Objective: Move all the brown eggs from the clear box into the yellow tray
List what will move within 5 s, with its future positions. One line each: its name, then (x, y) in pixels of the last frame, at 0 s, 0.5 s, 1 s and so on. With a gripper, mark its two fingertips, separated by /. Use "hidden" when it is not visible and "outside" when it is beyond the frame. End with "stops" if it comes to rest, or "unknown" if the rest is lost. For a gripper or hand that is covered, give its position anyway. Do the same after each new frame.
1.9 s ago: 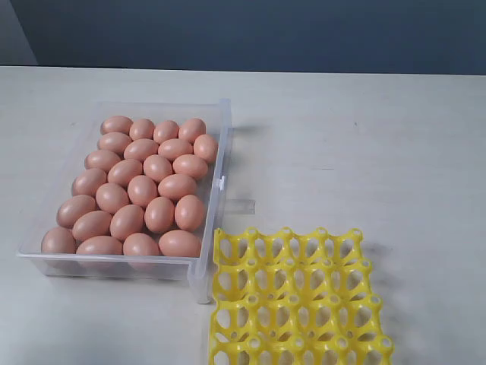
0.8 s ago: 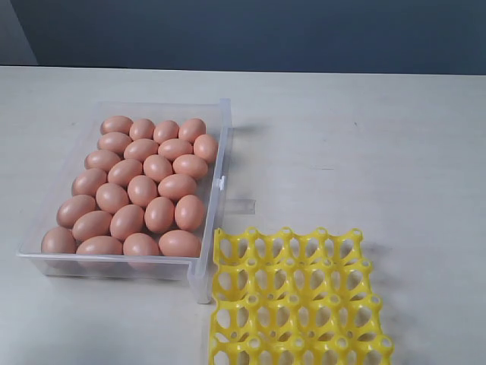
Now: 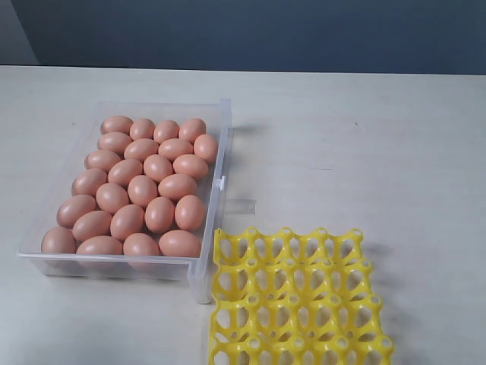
brown egg: (177, 186) (177, 186) (177, 186) (177, 186) (177, 186) (177, 186) (177, 186) (177, 186) (178, 188) (160, 173) (115, 133)
robot's right gripper: outside outside (139, 89)/(166, 85) (180, 14)/outside (307, 129)/(336, 117) (183, 165)/(206, 147) (156, 197)/(178, 169) (164, 188)/(181, 159) (174, 207)/(189, 178) (175, 204)/(188, 178) (104, 175)/(130, 155)

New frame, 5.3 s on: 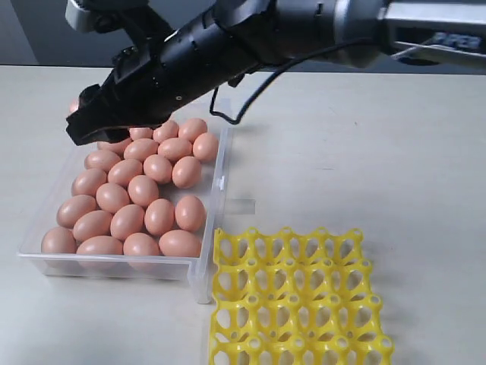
brown egg: (87, 109) (206, 139) (273, 167) hidden hidden hidden hidden hidden hidden hidden hidden
robot's right gripper: (71, 133)/(106, 116) (200, 171)/(214, 129) (290, 188)/(288, 145) (273, 234)/(260, 193) (286, 269)/(270, 226) (299, 291)/(285, 246) (299, 298)/(287, 253) (300, 298)/(287, 253) (303, 296)/(290, 251) (305, 295)/(288, 244) (301, 263)/(280, 213)

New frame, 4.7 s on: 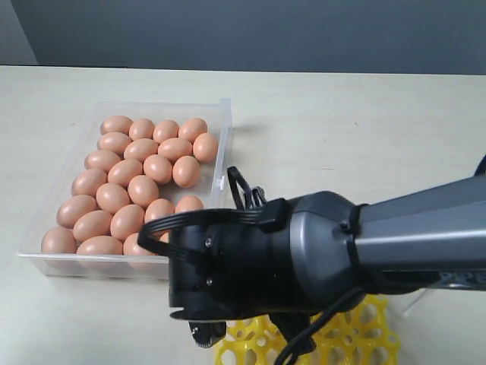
brown egg: (159, 217) hidden (159, 217) (160, 218) (146, 204) (99, 127) (160, 163) (207, 194) (233, 216) (238, 230) (237, 231)
brown egg: (190, 213) hidden (190, 213) (191, 213) (195, 213) (187, 213) (179, 204) (174, 198) (173, 195) (168, 197) (167, 198)
robot's right gripper: (304, 294)/(285, 242) (225, 239)/(224, 197) (117, 186)/(156, 159) (135, 236)/(170, 210) (139, 236)/(169, 216) (41, 85)/(86, 72) (127, 139)/(169, 119) (197, 207)/(232, 189) (218, 225)/(252, 210) (222, 244)/(255, 229) (213, 246)/(245, 230)

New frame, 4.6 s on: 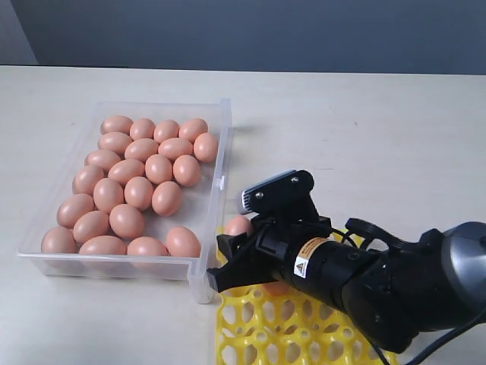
brown egg: (276, 276) (274, 275) (272, 275) (269, 274) (269, 274) (268, 273) (267, 271) (266, 266) (266, 264) (269, 260) (271, 255)
brown egg: (238, 232) (236, 231) (234, 230) (232, 229) (232, 229) (231, 229) (231, 228) (230, 227) (229, 227) (233, 224) (233, 223)
yellow egg tray: (299, 297) (297, 297) (295, 296) (294, 295) (293, 294) (291, 294) (290, 293) (289, 290) (289, 289) (292, 288) (293, 286)
robot's right gripper: (220, 244)/(252, 229) (213, 246)/(244, 229) (212, 242)/(244, 226) (212, 240)/(244, 224) (210, 244)/(241, 228) (213, 239)/(244, 222) (211, 242)/(242, 224) (209, 239)/(240, 220) (211, 238)/(241, 219) (220, 230)/(251, 213) (219, 230)/(251, 212)

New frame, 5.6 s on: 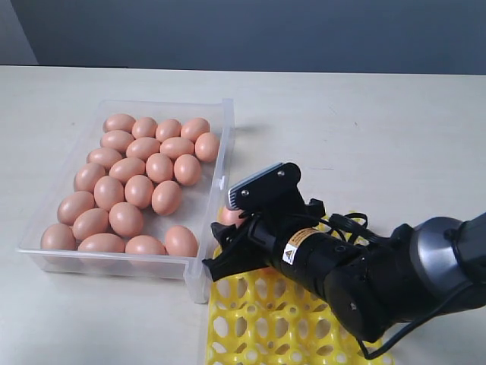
brown egg: (167, 198) (167, 198) (167, 198) (167, 198) (162, 180) (160, 143) (241, 141) (260, 177) (264, 203) (265, 210) (266, 214)
robot's right gripper: (215, 230)/(253, 209) (205, 179)/(247, 162) (132, 175)/(172, 160) (147, 202)/(185, 192) (147, 206)/(180, 198) (127, 128)/(164, 119) (223, 139)/(259, 124) (241, 191)/(274, 179) (245, 215)/(277, 201) (247, 222)/(278, 208) (247, 227)/(280, 213)

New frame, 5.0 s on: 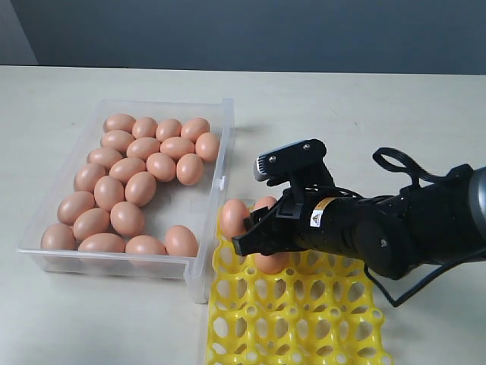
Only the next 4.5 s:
brown egg: (190, 169) (190, 169) (190, 169) (189, 167) (189, 164) (186, 171) (220, 170) (263, 167) (306, 163) (300, 198)
robot's right gripper: (247, 227)/(280, 213) (245, 229)/(283, 213) (240, 206)/(279, 191) (153, 136)/(196, 120) (158, 181)/(192, 163) (165, 178)/(198, 160) (159, 162)/(188, 148) (158, 86)/(199, 71) (286, 172)/(320, 164) (283, 204)/(315, 198)

